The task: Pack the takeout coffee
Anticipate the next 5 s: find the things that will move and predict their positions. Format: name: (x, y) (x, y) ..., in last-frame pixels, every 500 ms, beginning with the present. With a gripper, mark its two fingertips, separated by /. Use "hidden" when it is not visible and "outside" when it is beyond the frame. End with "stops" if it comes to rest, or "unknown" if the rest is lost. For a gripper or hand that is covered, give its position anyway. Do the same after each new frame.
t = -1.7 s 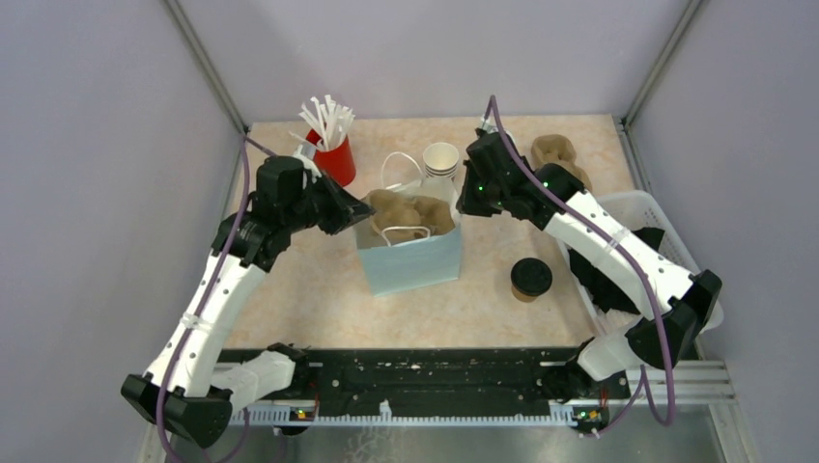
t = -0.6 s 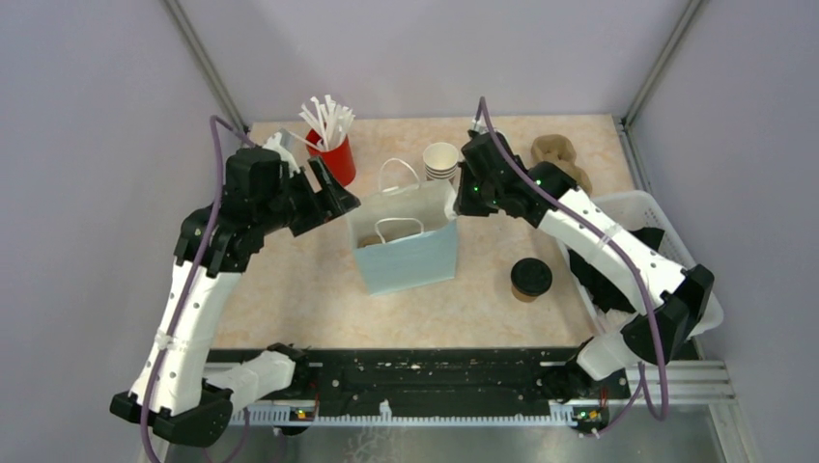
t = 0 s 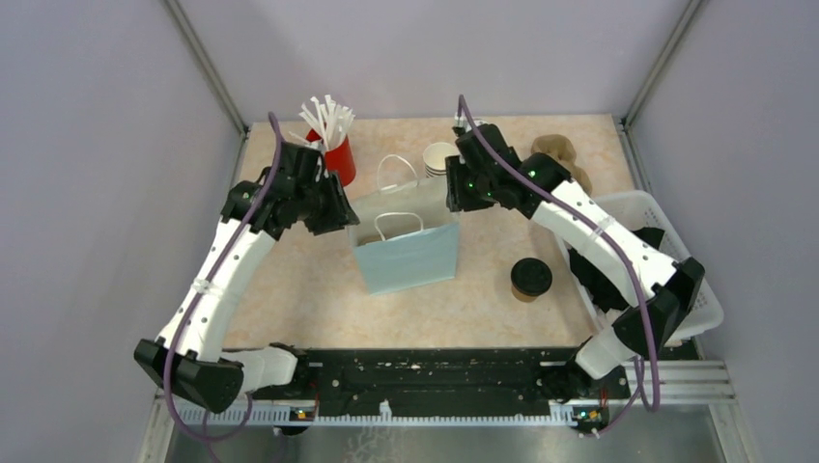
robot's left gripper: (343, 225)/(356, 221) (342, 193)/(342, 193) (353, 230)/(353, 230) (349, 223)/(355, 222) stops
robot's right gripper: (449, 202)/(462, 200) (447, 183)/(448, 183) (459, 221)/(462, 221) (456, 195)/(491, 189) (527, 257)/(570, 258) (518, 270)/(556, 268) (515, 272)/(551, 267) stops

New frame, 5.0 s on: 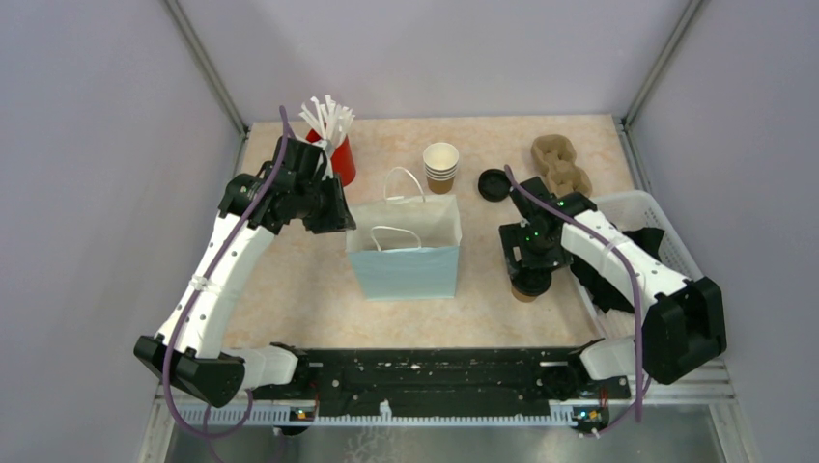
brown coffee cup with black lid: (530, 280) (530, 277) (531, 275) (513, 242) (483, 196) (448, 212) (444, 223) (439, 228) hidden hidden hidden
robot's left gripper: (346, 227)/(354, 225) (346, 227)/(355, 225) (345, 227)/(356, 224) (343, 226)/(353, 224) (343, 222)/(353, 220) (349, 219)/(351, 218) (357, 210)/(357, 210) (366, 193)/(366, 193) (362, 203)/(362, 203) (355, 220)/(355, 220) (349, 230)/(349, 230)
robot's right gripper: (515, 275)/(550, 269) (515, 274)/(549, 269) (519, 272)/(551, 268) (513, 226)/(545, 218) (492, 199)/(517, 181) (454, 215)/(476, 193) (443, 227)/(466, 202) (433, 238)/(456, 209) (421, 260)/(443, 228) (404, 268)/(421, 235) (397, 281)/(409, 248)

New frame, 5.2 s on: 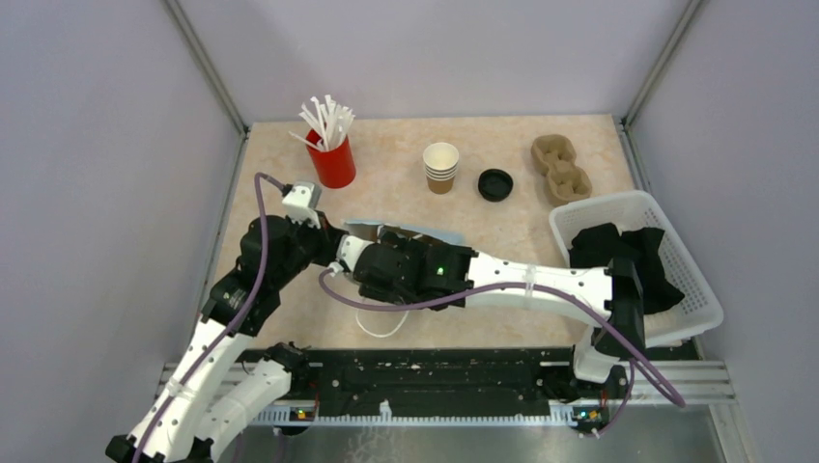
light blue paper bag: (404, 261) (406, 260) (403, 257) (404, 257) (404, 258) (415, 258) (421, 252) (422, 243) (425, 235) stops
brown pulp cup carrier: (407, 244) hidden hidden (403, 243) (407, 244) (416, 247) (421, 244) (422, 237) (420, 233) (421, 229) (417, 226)
robot's left gripper: (347, 232)/(347, 232) (349, 233)/(349, 233) (352, 236)/(352, 236) (350, 237)/(350, 237) (351, 243)/(351, 243) (359, 244)/(359, 244) (374, 248)/(374, 248) (371, 245)/(371, 245) (374, 240)/(374, 240) (379, 246)/(379, 246) (378, 247)/(378, 247)
robot's right gripper: (399, 280)/(411, 248) (404, 277)/(419, 247) (398, 273)/(407, 240) (410, 272)/(414, 240) (419, 273)/(422, 241) (440, 275)/(442, 243) (440, 272)/(443, 241) (433, 268)/(437, 236) (440, 256)/(445, 224) (440, 243)/(448, 213) (438, 238)/(444, 208)

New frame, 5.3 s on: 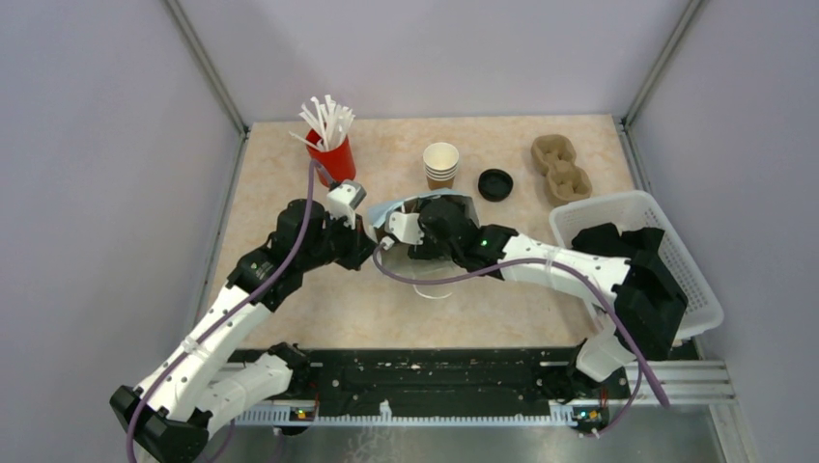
light blue paper bag: (424, 237) (417, 232) (418, 235) (420, 237) (422, 239) (421, 242) (419, 244) (417, 247) (413, 243) (408, 239) (405, 236)
brown pulp cup carrier: (415, 226) (412, 224) (410, 228) (414, 230) (417, 233) (415, 241) (413, 249) (411, 256) (409, 257) (407, 256) (405, 250)
robot's left gripper: (378, 246)/(378, 246) (376, 245)/(376, 245) (373, 246)/(373, 246) (377, 255)/(377, 255) (377, 255)/(377, 255) (376, 254)/(376, 254) (375, 254)/(375, 254) (374, 262)/(374, 262) (369, 257)/(369, 257) (356, 240)/(359, 240) (329, 216)/(348, 220)
robot's right gripper: (437, 235)/(443, 205) (430, 230)/(436, 201) (431, 242)/(435, 212) (438, 241)/(437, 211) (439, 241)/(437, 212) (429, 233)/(428, 205) (429, 240)/(428, 211) (431, 257)/(430, 227) (430, 265)/(429, 234) (428, 263)/(424, 233) (423, 259)/(417, 230)

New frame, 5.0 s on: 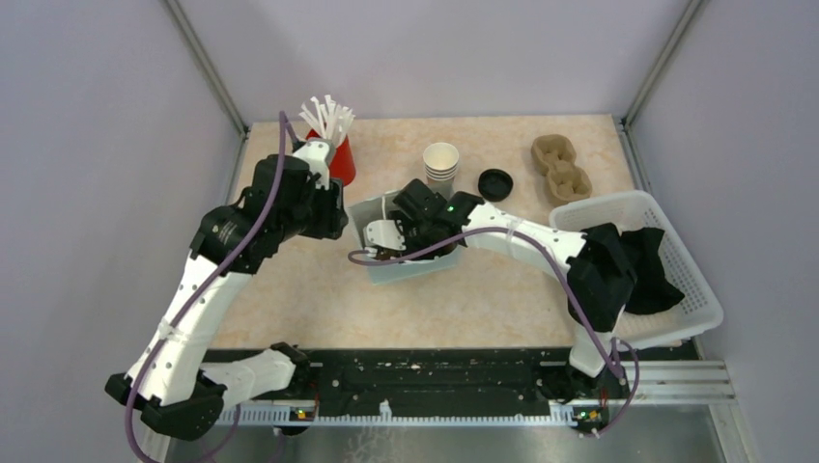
light blue paper bag: (404, 235) (404, 233) (404, 232) (413, 239) (418, 245) stops
robot's left gripper: (326, 215)/(346, 219) (315, 212)/(337, 216) (315, 212)/(337, 216) (312, 214)/(335, 217) (324, 218)/(347, 221) (331, 223)/(349, 223) (332, 222)/(353, 220) (338, 222)/(361, 221) (342, 223)/(365, 223) (345, 222)/(364, 222) (321, 174)/(355, 168)
robot's right gripper: (422, 259)/(417, 230) (418, 258)/(414, 230) (418, 255)/(414, 226) (426, 266)/(425, 230) (429, 259)/(437, 220) (426, 256)/(437, 221) (423, 257)/(436, 221) (406, 244)/(424, 210) (410, 221)/(428, 198) (425, 208)/(447, 183) (475, 199)/(519, 174)

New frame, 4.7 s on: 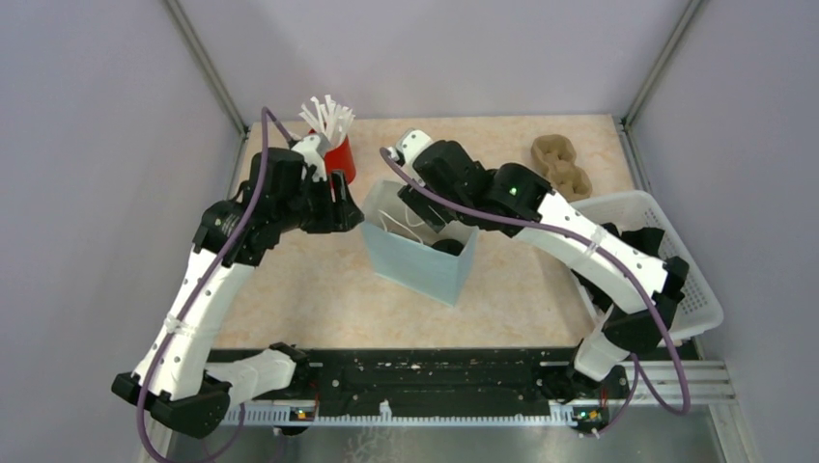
white wrapped straw: (316, 146) hidden (316, 146) (316, 146) (311, 141) (300, 128) (296, 114) (341, 163) (374, 195) (403, 214) (408, 221)
robot's left gripper: (339, 217)/(362, 216) (304, 158)/(339, 145) (274, 149)/(299, 132) (290, 138)/(302, 129) (294, 122)/(294, 122) (269, 90)/(269, 90) (256, 83)/(256, 83) (308, 135)/(308, 135) (353, 161)/(353, 161) (370, 161)/(370, 161) (373, 164)/(398, 170)
robot's right gripper: (431, 208)/(456, 181) (501, 192)/(548, 174) (512, 191)/(557, 173) (518, 192)/(561, 173) (516, 193)/(559, 174) (514, 191)/(558, 171) (509, 198)/(552, 180) (504, 201)/(545, 184) stops

